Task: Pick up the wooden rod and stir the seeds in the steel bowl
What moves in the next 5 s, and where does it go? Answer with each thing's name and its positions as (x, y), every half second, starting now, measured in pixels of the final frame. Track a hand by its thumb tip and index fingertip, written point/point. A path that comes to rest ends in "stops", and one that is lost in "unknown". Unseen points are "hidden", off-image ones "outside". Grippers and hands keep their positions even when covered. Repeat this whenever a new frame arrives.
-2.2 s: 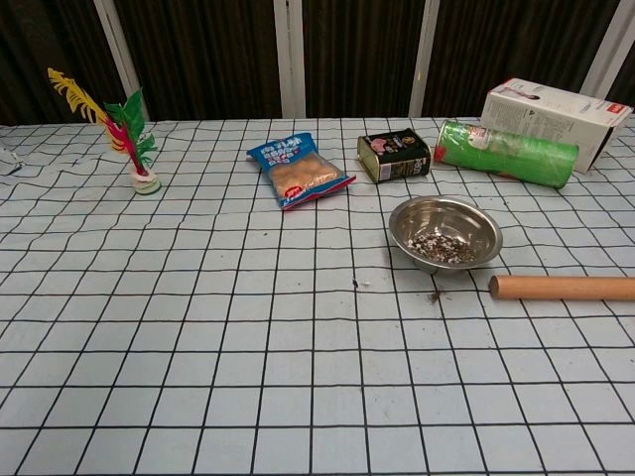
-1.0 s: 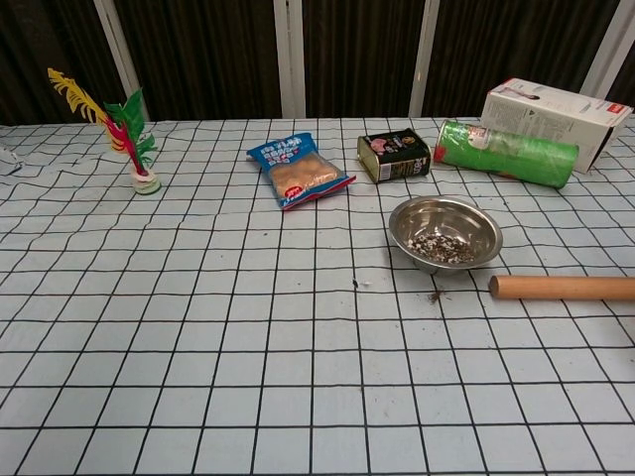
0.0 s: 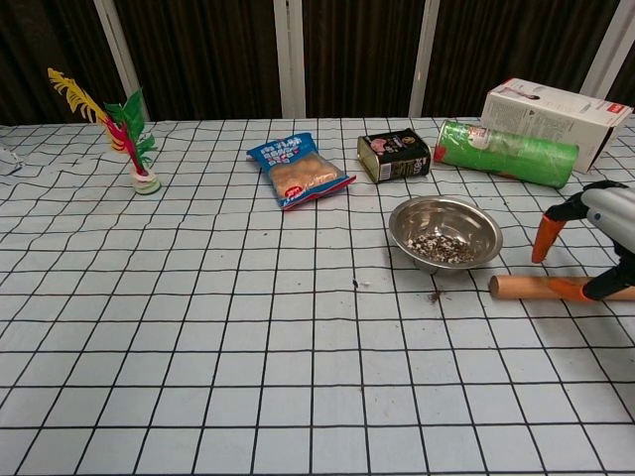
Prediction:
wooden rod: (566, 288) (566, 288) (566, 288) (566, 292) (566, 298) (577, 273) (584, 168) (560, 116) (513, 100) (484, 120) (462, 146)
robot hand with orange fingertips: (550, 284)/(537, 260) (542, 294)/(528, 267) (535, 301)/(523, 274) (532, 305)/(525, 281) (531, 310)/(527, 286) (550, 280)/(545, 254) (576, 120)/(594, 95) (573, 29)/(572, 36) (540, 2)/(536, 10) (504, 39)/(514, 36) (470, 86)/(493, 75)

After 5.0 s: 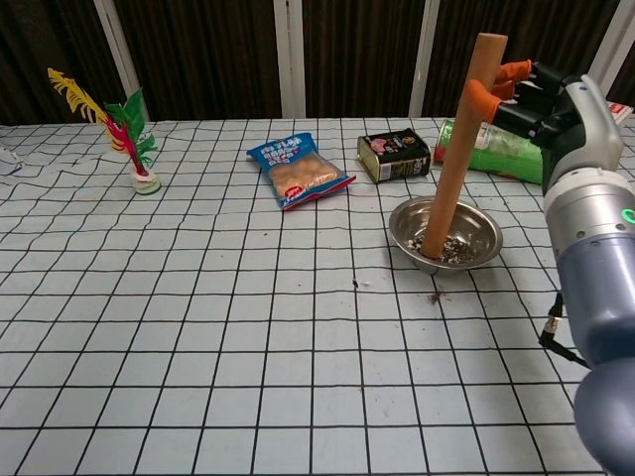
wooden rod: (462, 146) (459, 153) (470, 131) (475, 143) (478, 135) (478, 156) (490, 101) (586, 82) (625, 164) (614, 296) (588, 285)
robot hand with orange fingertips: (470, 86)/(493, 75) (465, 96)/(489, 84) (476, 73)/(499, 60) (482, 86)/(505, 73) (484, 77)/(508, 65) (482, 101)/(505, 89) (504, 21)/(526, 5) outside outside (633, 313)/(617, 287) (630, 320)/(569, 248)

